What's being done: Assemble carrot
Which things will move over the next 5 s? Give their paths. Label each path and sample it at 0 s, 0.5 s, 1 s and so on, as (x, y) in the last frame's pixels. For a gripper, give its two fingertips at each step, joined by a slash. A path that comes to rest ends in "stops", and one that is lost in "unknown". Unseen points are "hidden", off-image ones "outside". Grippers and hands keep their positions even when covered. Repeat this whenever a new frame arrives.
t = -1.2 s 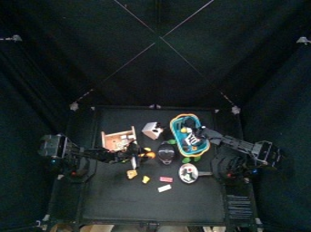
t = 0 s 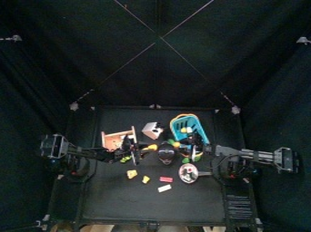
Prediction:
left gripper: (156, 148)/(156, 146) (158, 149)/(157, 147) (156, 149)/(156, 146) (154, 146)/(155, 142) (153, 147)/(156, 141) (150, 150)/(156, 140) (147, 152)/(156, 140) (144, 154)/(156, 139) (142, 156)/(155, 139) stops
right gripper: (174, 145)/(174, 143) (167, 148)/(167, 146) (164, 148)/(165, 146) (164, 146)/(166, 143) (161, 143)/(163, 140) (157, 143)/(160, 140) (156, 142)/(159, 139) (154, 141)/(158, 137) stops

